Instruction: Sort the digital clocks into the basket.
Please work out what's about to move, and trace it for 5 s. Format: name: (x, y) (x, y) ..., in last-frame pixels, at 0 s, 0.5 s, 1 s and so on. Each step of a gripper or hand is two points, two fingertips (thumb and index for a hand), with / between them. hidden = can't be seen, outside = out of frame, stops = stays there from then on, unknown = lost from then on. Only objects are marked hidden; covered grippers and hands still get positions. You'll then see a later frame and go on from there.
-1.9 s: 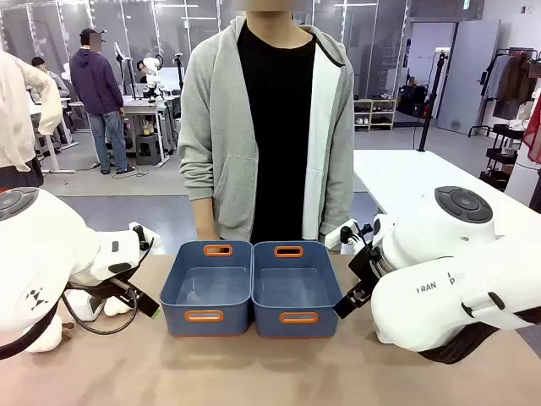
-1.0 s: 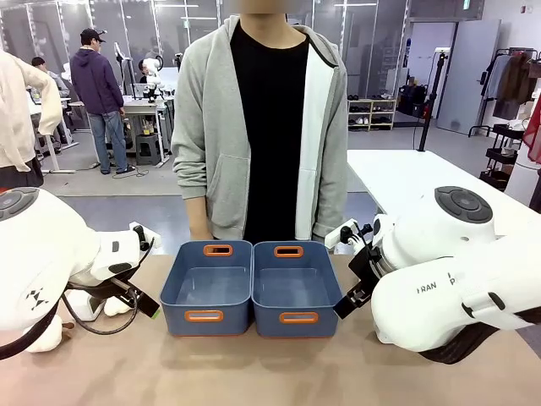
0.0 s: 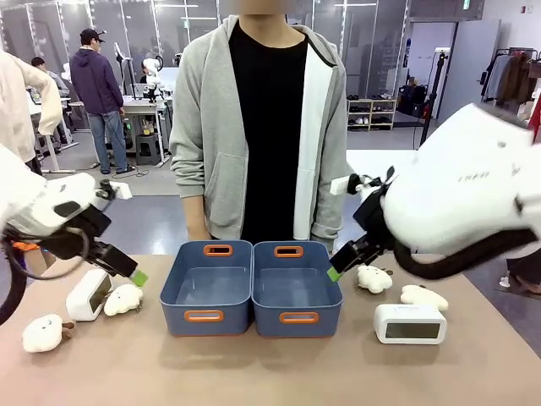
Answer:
white plush toy: (123, 299) (123, 299) (123, 299) (123, 299) (123, 299) (126, 298) (146, 292) (183, 279) (214, 276) (216, 290) (216, 290)
hand on the left: (211, 250)/(204, 261) (213, 250)/(205, 261) (215, 250)/(207, 261) (203, 247)/(194, 258) (174, 270)/(159, 288) (155, 289)/(134, 308) (167, 288)/(145, 307) (200, 270)/(186, 291) (230, 266)/(222, 286) (237, 261)/(228, 277) (249, 225)/(241, 236)
hand on the right: (318, 264)/(322, 274) (320, 264)/(324, 274) (322, 264)/(326, 274) (320, 264)/(325, 274) outside outside (318, 258)/(322, 269) (329, 261)/(333, 272) (336, 262)/(340, 272) (325, 248)/(328, 255) (318, 241)/(322, 248)
robot's left gripper: (142, 281)/(119, 272) (64, 245)/(60, 260) outside outside outside stops
robot's right gripper: (366, 263)/(334, 275) (409, 267)/(390, 248) (496, 262)/(498, 226) outside (539, 267)/outside (539, 267)/outside (539, 267)/outside (539, 267)/outside (539, 267)/outside (537, 262)/(539, 228) (460, 244)/(454, 242)

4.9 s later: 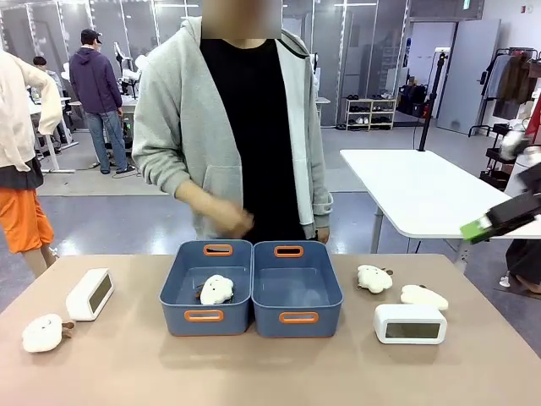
white digital clock: (410, 324) (410, 324) (410, 324) (410, 324) (410, 324) (410, 324) (426, 323) (443, 321) (459, 315) (475, 308) (478, 301)
white plush toy: (374, 279) (374, 279) (374, 279) (374, 279) (374, 279) (374, 279) (369, 263) (363, 246) (301, 260) (239, 273) (197, 281)
hand on the left: (251, 223)/(243, 234) (239, 233)/(232, 244) (228, 243)/(220, 254) (221, 251)/(213, 261) (236, 250)/(228, 260) (250, 249)/(243, 260) (243, 246)/(235, 256) (236, 243)/(228, 253) (226, 242)/(219, 253) (216, 241)/(209, 252) (221, 244)/(214, 255)
hand on the right: (318, 240)/(321, 247) (321, 244)/(325, 252) (324, 249)/(328, 257) (328, 252)/(332, 260) (339, 250)/(341, 256) (349, 248)/(350, 252) (350, 245)/(357, 251) (350, 243)/(363, 250) (289, 244)/(294, 258) (228, 245)/(224, 265) (236, 243)/(231, 261)
robot's right gripper: (475, 239)/(469, 230) (446, 265)/(455, 287) (449, 269)/(459, 293) (426, 283)/(440, 313) (414, 302)/(427, 333) (408, 328)/(412, 337) (408, 329)/(411, 335) (431, 322)/(444, 342) (475, 305)/(489, 326) stops

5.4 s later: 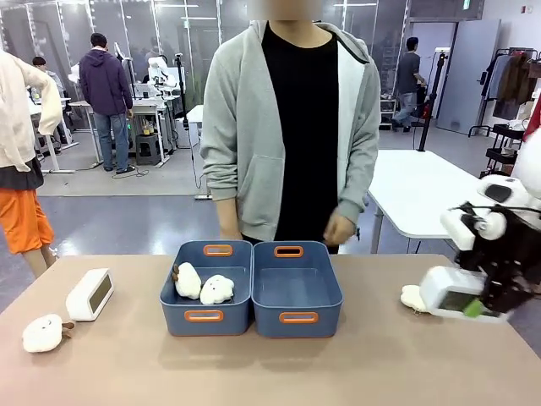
white digital clock: (465, 294) (337, 266) (308, 268) (302, 287) (304, 299) stops
white plush toy: (45, 333) (45, 333) (45, 333) (45, 333) (45, 333) (45, 333) (45, 333) (45, 333) (45, 333) (58, 332) (133, 297)
hand on the left: (243, 249)/(236, 260) (242, 255)/(235, 265) (230, 259)/(223, 269) (233, 256)/(225, 266) (244, 249)/(238, 259) (248, 242)/(241, 252) (214, 238)/(203, 247) (141, 249)/(128, 257) (88, 292)/(57, 308) (79, 317)/(48, 340) (142, 282)/(128, 304)
hand on the right: (325, 238)/(329, 244) outside outside outside (341, 249)/(345, 257) (347, 257)/(351, 266) (337, 257)/(341, 267) outside outside outside outside
robot's right gripper: (453, 292)/(465, 314) (333, 263)/(336, 281) (305, 266)/(306, 281) (304, 276)/(304, 295) (304, 266)/(304, 292) (305, 265)/(305, 292) (305, 265)/(305, 292) (304, 251)/(300, 275) (410, 253)/(400, 259) (511, 300)/(512, 283) (538, 316)/outside

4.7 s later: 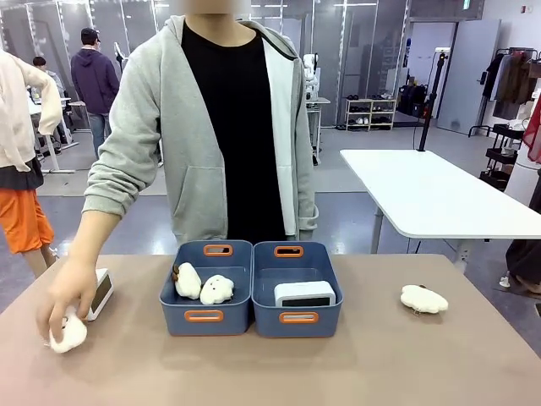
white digital clock: (90, 294) (90, 294) (90, 294) (90, 294) (90, 294) (90, 294) (90, 294) (87, 290) (79, 280) (72, 269) hidden
white plush toy: (67, 332) (177, 274) (223, 280) (239, 280) stops
white plush toy: (424, 299) (424, 299) (424, 299) (424, 299) (424, 299) (424, 299) (424, 299) (394, 290) (318, 270) (243, 250) (216, 288)
hand on the left: (81, 317)/(58, 342) (183, 259)/(175, 279) (229, 267)/(223, 279) (245, 244)/(242, 252) (229, 245)/(221, 256) (231, 254)/(223, 265) (218, 251)/(211, 261) (218, 243)/(210, 254) (222, 243)/(214, 254) (226, 242)/(218, 253) (218, 243)/(211, 254)
hand on the right: outside outside (327, 257)/(331, 266) (339, 254)/(343, 263) (334, 254)/(338, 263) (329, 250)/(332, 258) (366, 250)/(379, 259) (369, 265)/(395, 276) (308, 245)/(320, 260) (247, 224)/(244, 245) (227, 232)/(222, 253)
robot's left gripper: outside outside outside outside (67, 249)/(35, 262) (91, 273)/(58, 277) (103, 286)/(69, 287) (91, 298)/(86, 298) (100, 300)/(81, 300) (71, 272)/(55, 279) outside

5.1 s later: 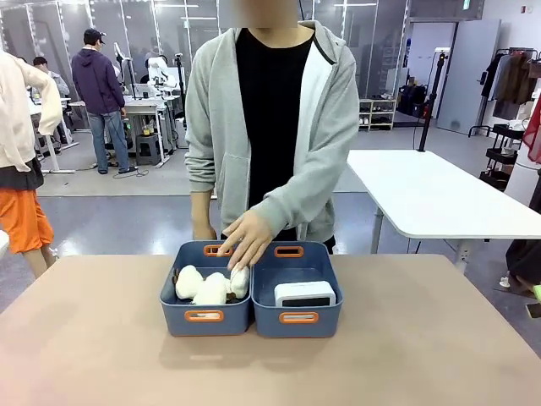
white digital clock: hidden (25, 222) (144, 206) (237, 215) (286, 237) (289, 255) (286, 263) (286, 272) stops
hand on the left: (216, 243)/(210, 254) (217, 253)/(210, 263) (217, 256)/(210, 266) (219, 256)/(212, 266) (231, 247)/(224, 257) (243, 243)/(236, 253) (236, 244)/(229, 254) (220, 247)/(213, 257) (213, 249)/(205, 259) (216, 249)/(209, 259) (221, 249)/(213, 259)
hand on the right: (223, 233)/(218, 255) (352, 222)/(360, 228) outside (331, 237)/(334, 244) (336, 252)/(340, 260) (346, 255)/(350, 263) (343, 257)/(347, 266) (331, 259)/(335, 269) stops
robot's left gripper: outside outside (127, 210)/(128, 204) (231, 224)/(229, 212) (276, 243)/(273, 230) (280, 260)/(278, 246) (278, 270)/(274, 254) (281, 270)/(275, 247) (283, 270)/(277, 246) (282, 270)/(276, 247) (275, 257)/(265, 241)

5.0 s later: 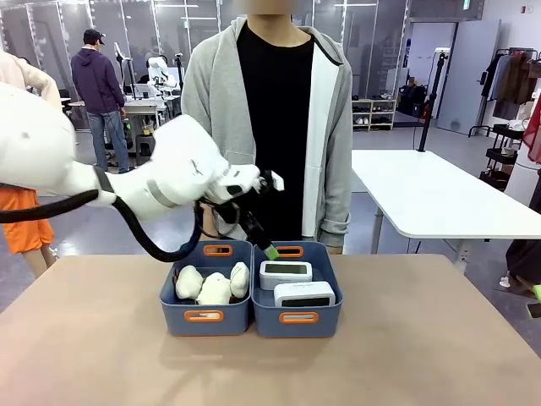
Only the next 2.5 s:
robot's left gripper: (275, 257)/(265, 241) (235, 222)/(226, 232) (119, 231)/(118, 247) (12, 237)/(14, 256) outside outside

